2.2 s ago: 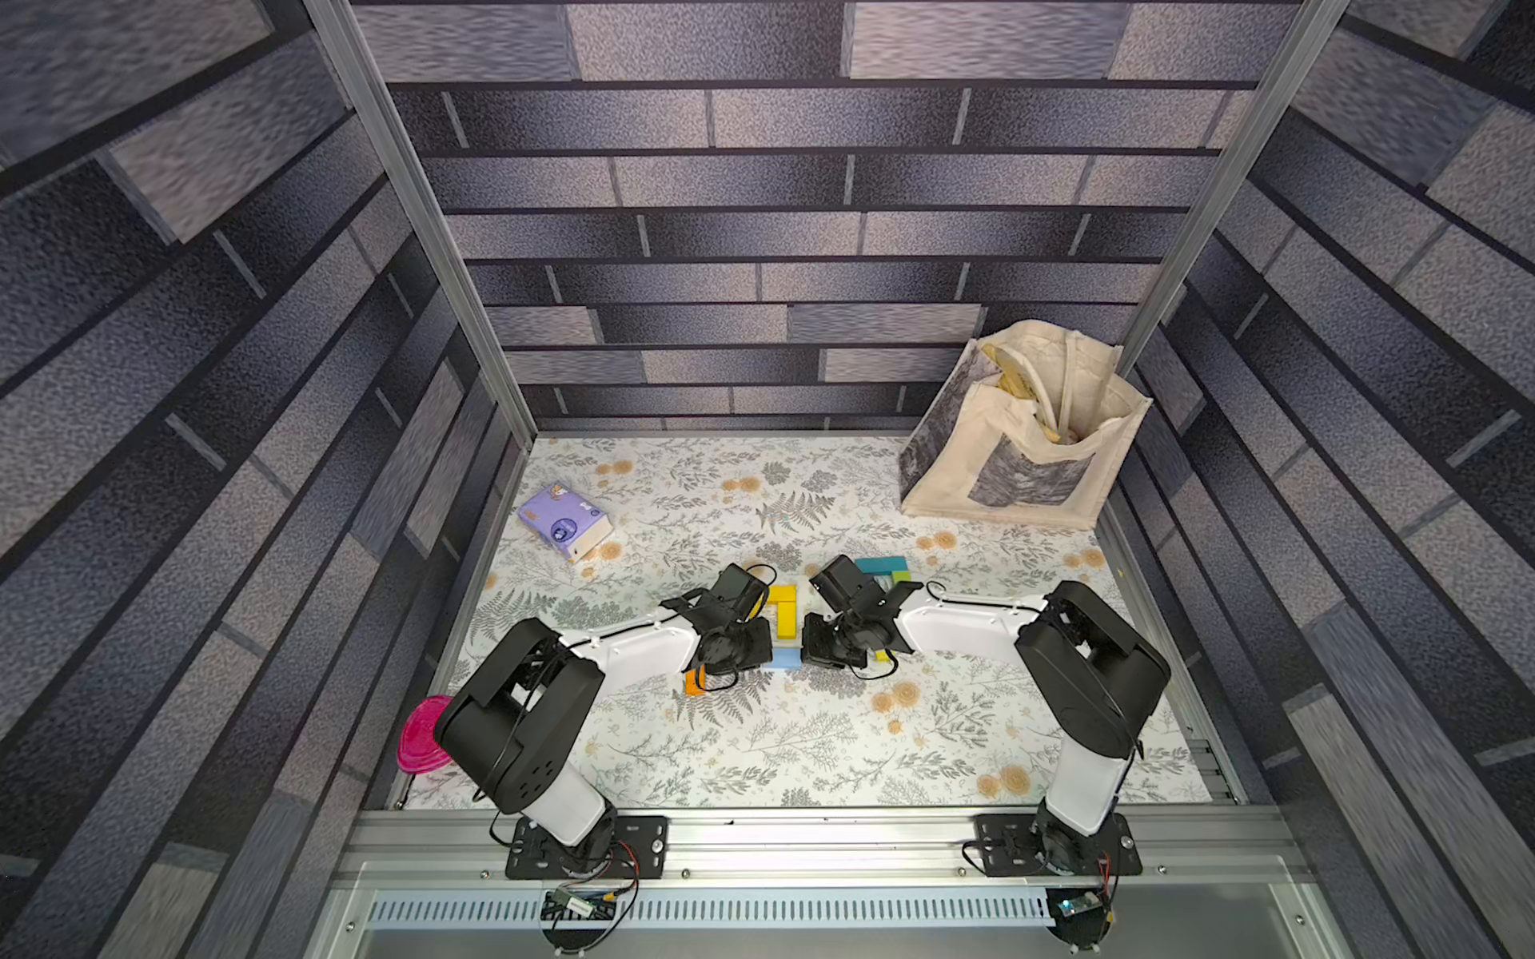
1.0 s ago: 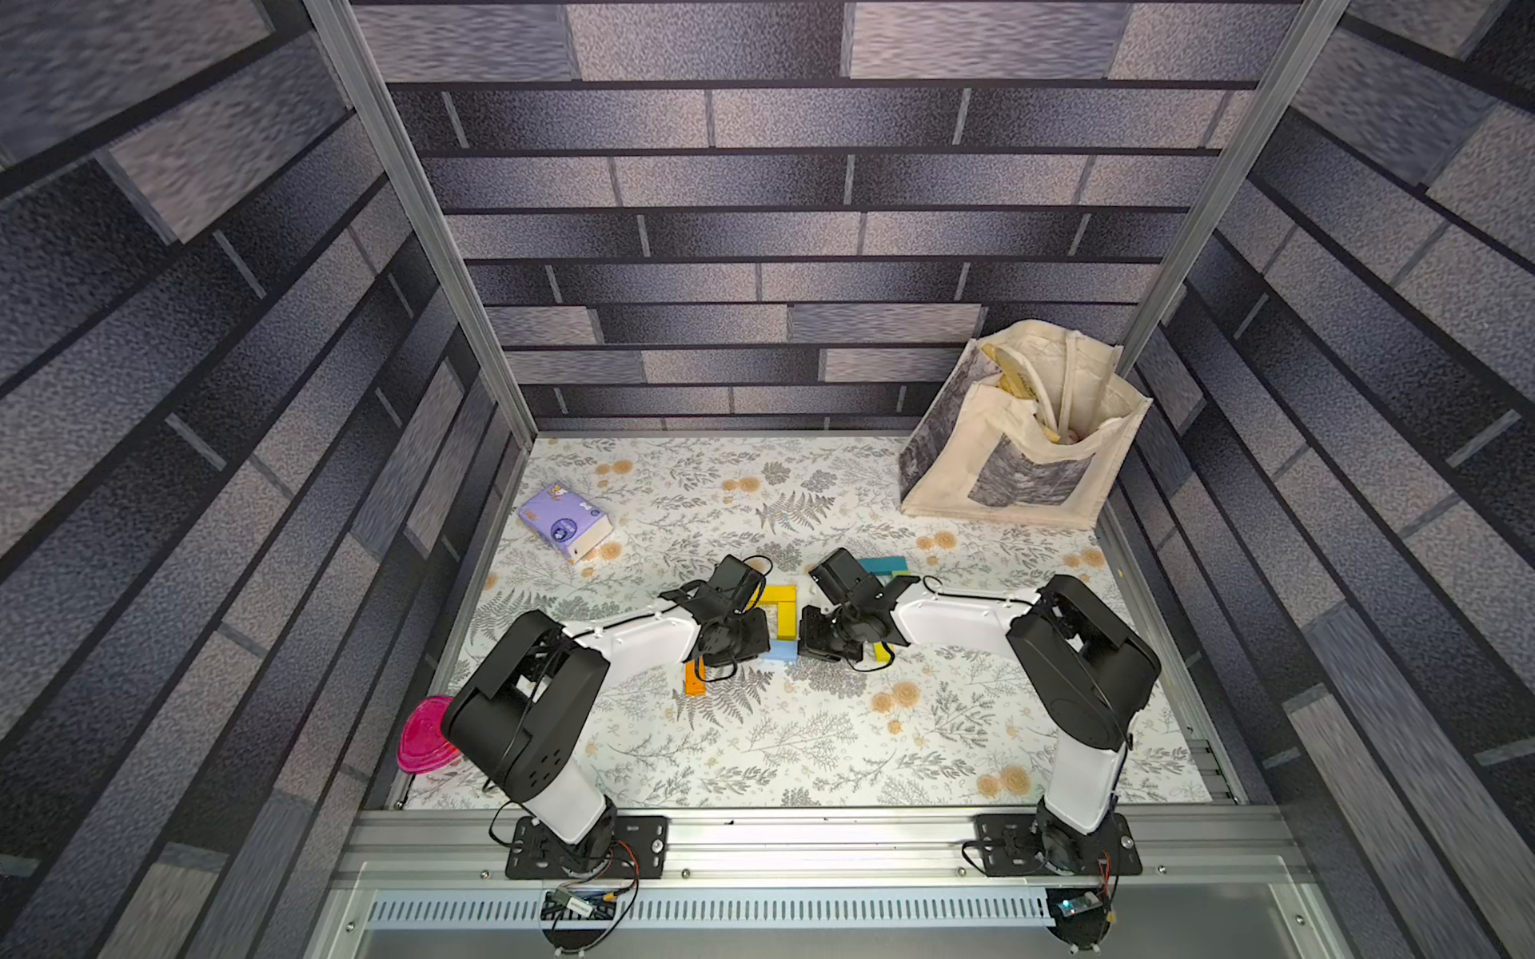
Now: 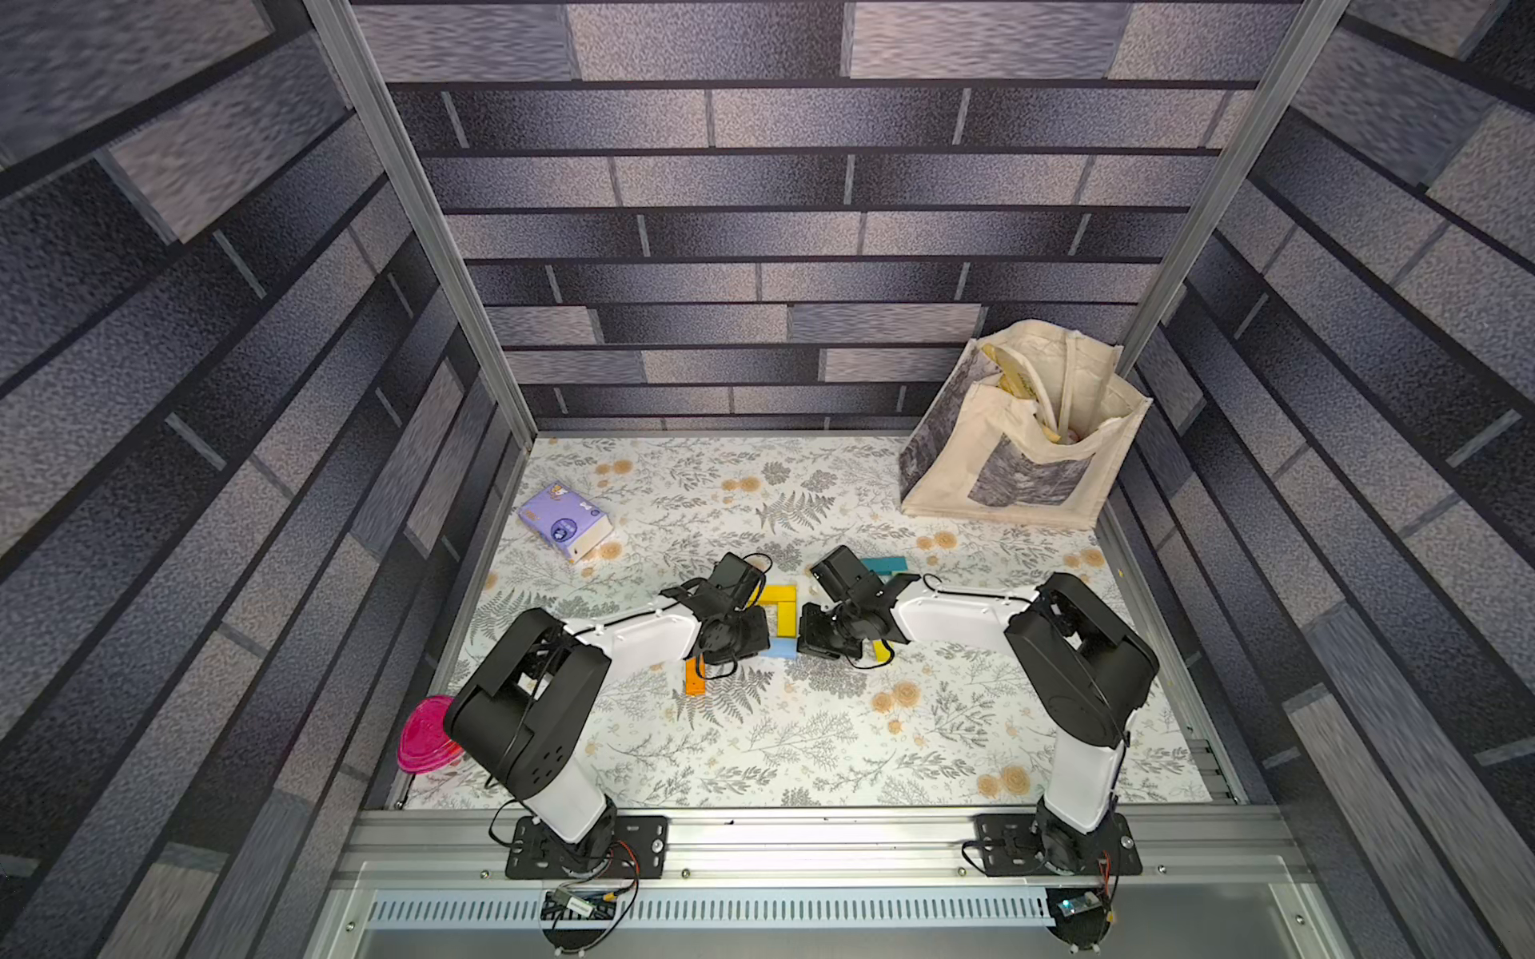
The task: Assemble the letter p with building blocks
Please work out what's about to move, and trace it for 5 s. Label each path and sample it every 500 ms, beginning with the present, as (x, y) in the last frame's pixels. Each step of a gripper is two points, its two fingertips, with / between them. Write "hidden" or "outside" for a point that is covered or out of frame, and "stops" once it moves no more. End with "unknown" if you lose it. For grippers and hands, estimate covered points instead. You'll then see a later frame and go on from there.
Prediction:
robot's left gripper: (757, 645)/(758, 645) (752, 654)/(753, 654) (751, 662)/(752, 662) (755, 660)/(755, 660) (757, 657)/(758, 656) (756, 662)/(757, 662) (758, 668)/(759, 668) (762, 664)/(762, 664) (763, 662)/(763, 662) (757, 657)/(759, 657) (676, 647)/(701, 638)

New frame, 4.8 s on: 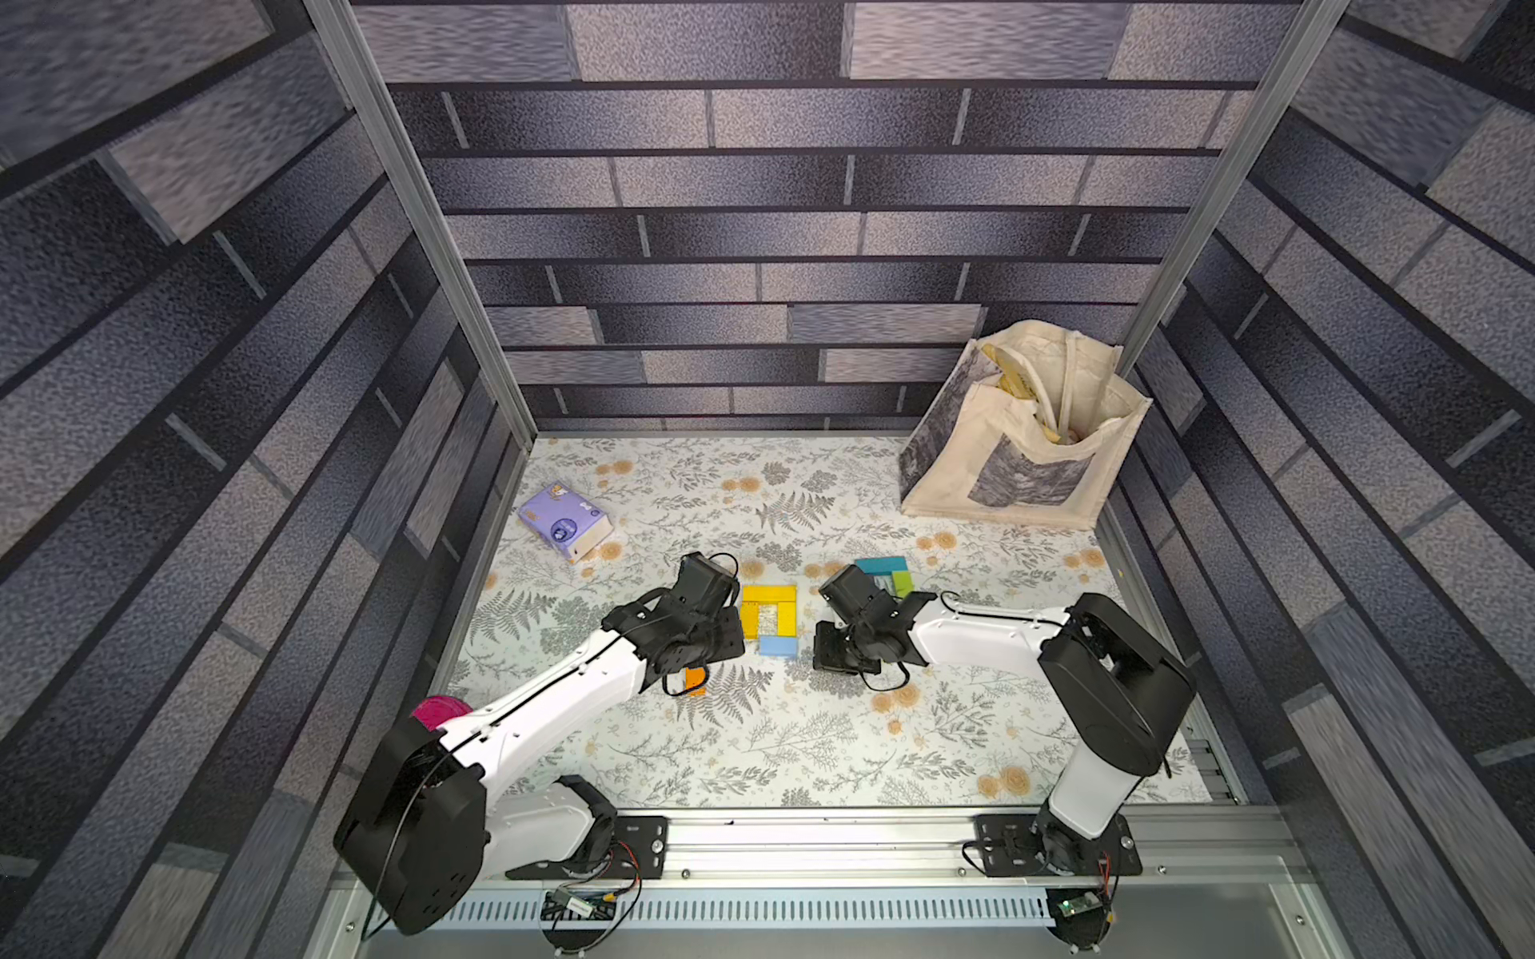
orange long block: (696, 669) (696, 669) (697, 669) (706, 671) (726, 670) (739, 670) stops
robot's left gripper: (717, 639)/(739, 634) (676, 654)/(702, 646) (683, 665)/(707, 657) (695, 668)/(710, 664) (721, 660)/(737, 658) (733, 666)/(749, 665) (736, 665)/(751, 664) (737, 663)/(753, 662) (737, 665)/(753, 664) (738, 662)/(757, 660) (730, 648)/(757, 646)
robot's right gripper: (819, 658)/(819, 658) (822, 623)/(823, 623) (827, 625)/(827, 625) (827, 627)/(828, 627) (838, 636)/(838, 636) stops

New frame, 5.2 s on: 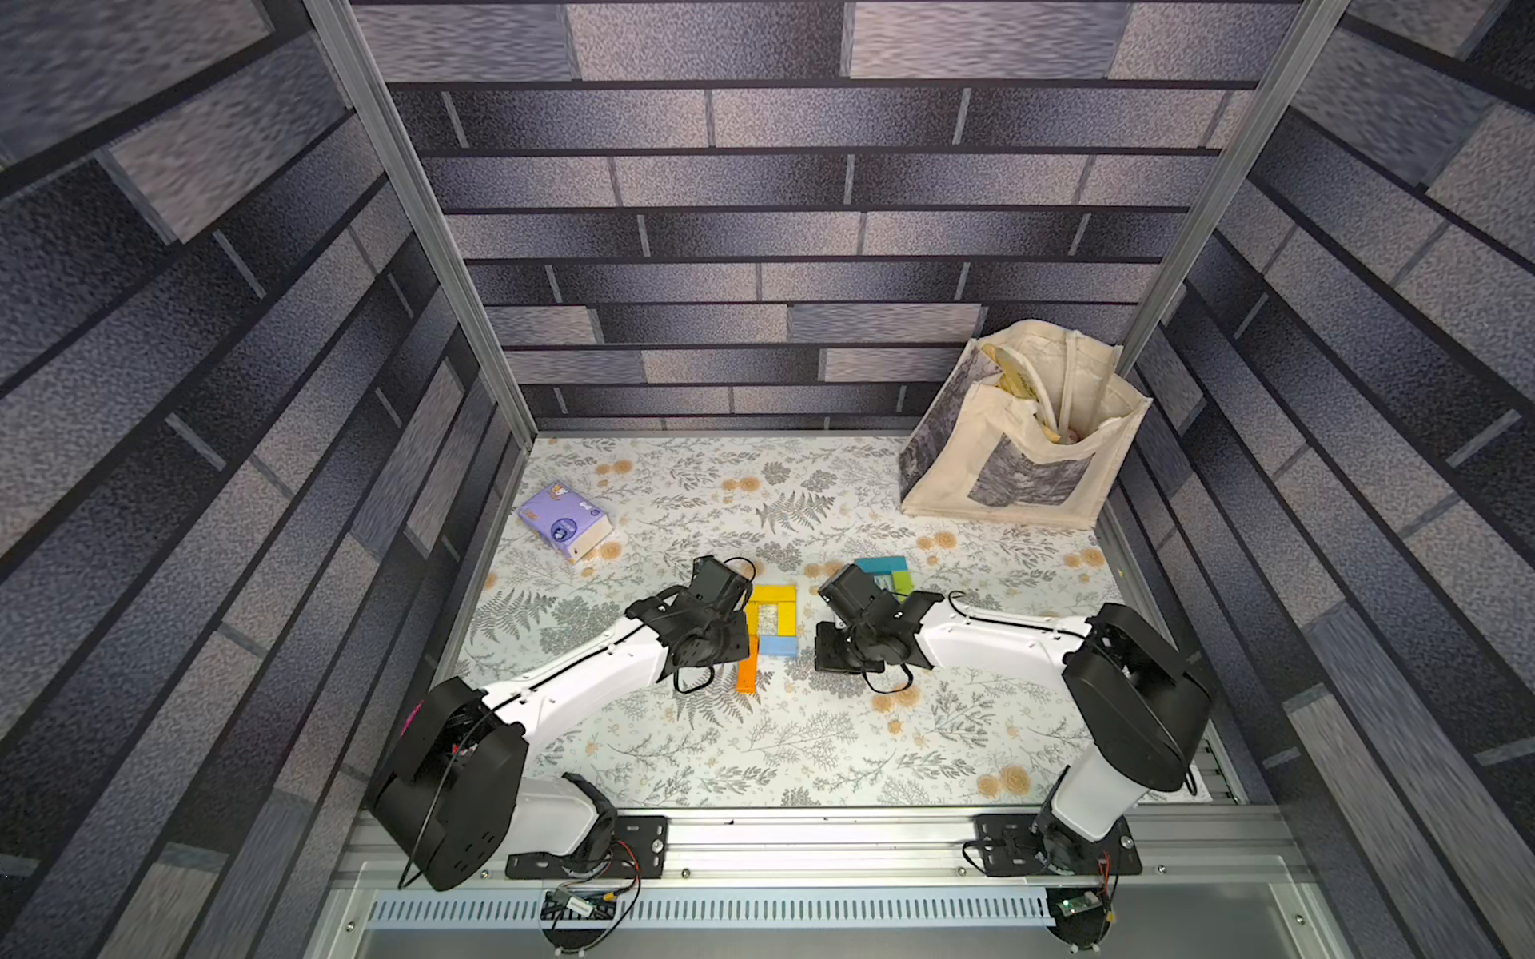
robot's left gripper: (721, 642)/(738, 640) (717, 663)/(721, 662) (729, 662)/(730, 662) (730, 662)/(731, 662) (731, 662)/(732, 662) (730, 657)/(730, 657) (733, 653)/(734, 653) (734, 651)/(734, 651) (734, 651)/(734, 651) (734, 651)/(734, 651) (670, 607)/(712, 596)
robot's right gripper: (819, 660)/(820, 660) (785, 673)/(785, 673) (765, 665)/(766, 665) (761, 665)/(761, 665) (756, 661)/(756, 661) (781, 637)/(782, 637) (809, 635)/(809, 635) (804, 640)/(804, 641) (799, 642)/(800, 642) (797, 641)/(797, 641) (812, 569)/(856, 567)

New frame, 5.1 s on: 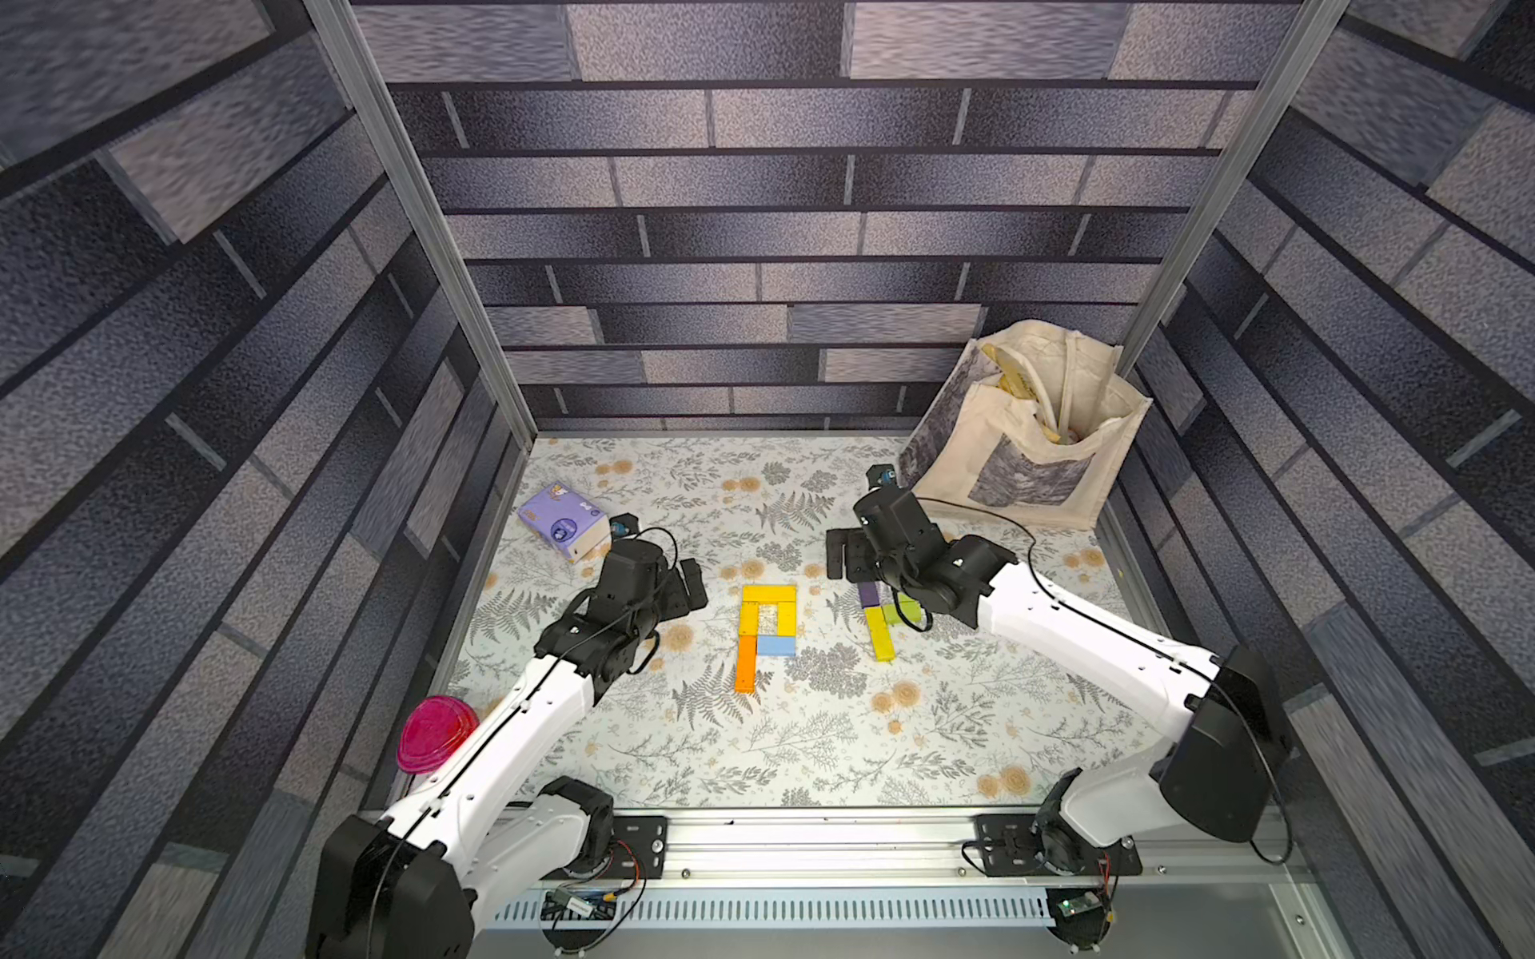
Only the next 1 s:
robot's left gripper: (642, 586)/(699, 571) (569, 566)/(629, 552) (577, 564)/(634, 555)
robot's right gripper: (831, 541)/(891, 537) (989, 542)/(1051, 544) (995, 554)/(1055, 562)

